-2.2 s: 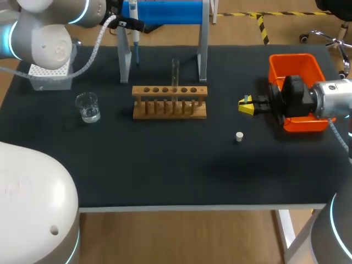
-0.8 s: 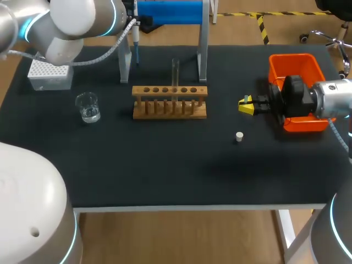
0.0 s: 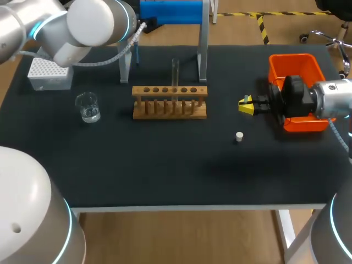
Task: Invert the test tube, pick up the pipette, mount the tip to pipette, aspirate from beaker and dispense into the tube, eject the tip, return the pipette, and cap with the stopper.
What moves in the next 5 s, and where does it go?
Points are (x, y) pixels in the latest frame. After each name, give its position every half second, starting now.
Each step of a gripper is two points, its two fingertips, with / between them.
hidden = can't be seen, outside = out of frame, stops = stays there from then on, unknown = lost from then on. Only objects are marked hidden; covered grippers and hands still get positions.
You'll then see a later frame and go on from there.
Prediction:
white and blue pipette: (134, 25) (134, 25) (134, 25) (134, 25) (134, 25) (135, 25) (136, 25) (136, 25) (135, 21) (133, 17) (131, 14)
robot's left gripper: (127, 19)/(152, 20) (126, 18)/(151, 19) (124, 16)/(150, 16) (123, 15)/(149, 15) (123, 15)/(148, 14) (123, 15)/(148, 14) (130, 16)/(139, 16) (132, 17)/(139, 17) (130, 12)/(137, 12) (128, 4)/(136, 4) outside

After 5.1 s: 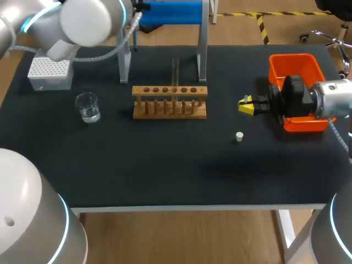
white and blue pipette: (131, 13) (122, 11) (119, 11) (118, 10) (117, 13) (116, 16) (134, 26) (148, 36) (153, 44) stops
robot's left gripper: outside outside outside outside outside outside/(122, 5) (142, 15)/(144, 22) (153, 22)/(155, 29) (160, 33)/(160, 40) (156, 35)/(156, 42) (157, 35)/(156, 42)

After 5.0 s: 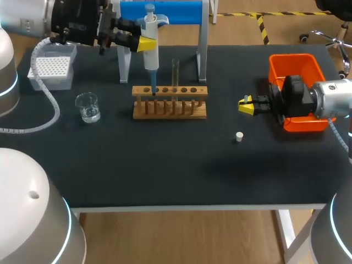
translucent blue pipette tip: (245, 103) (245, 103) (240, 103) (234, 102) (214, 103) (184, 104) (166, 104) (165, 104) (163, 104) (159, 104) (155, 104)
robot's right gripper: (237, 107)/(237, 106) (237, 107)/(237, 106) (237, 107)/(237, 106) (233, 107)/(233, 106) (205, 110)/(205, 108) (176, 107)/(176, 106) (157, 109)/(157, 107) (157, 109)/(157, 107) (155, 110)/(155, 109) (149, 109)/(149, 108) (147, 106)/(147, 105)

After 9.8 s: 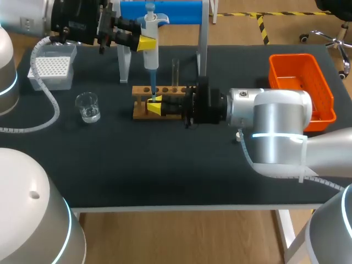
robot's right gripper: (145, 105)/(145, 104) (145, 104)/(146, 103) (146, 106)/(146, 105) (146, 104)/(146, 102) (145, 104)/(145, 102) (144, 102)/(144, 100) (144, 102)/(144, 100) (143, 99)/(144, 98) (144, 101)/(145, 95) (147, 119)/(151, 98) (151, 121)/(155, 100)

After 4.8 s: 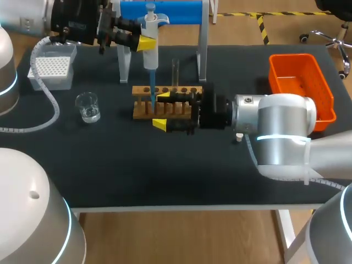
white and blue pipette: (151, 46) (151, 46) (151, 46) (132, 44) (113, 43) (95, 41) (81, 44) (73, 46) stops
translucent blue pipette tip: (153, 101) (153, 101) (153, 101) (136, 98) (120, 96) (103, 94) (93, 93) (87, 93) stops
robot's left gripper: (157, 34)/(156, 41) (157, 34)/(156, 41) (157, 34)/(156, 41) (157, 34)/(156, 41) (134, 34)/(134, 41) (99, 30)/(98, 37) (84, 34)/(84, 40) (76, 36)/(75, 41) stops

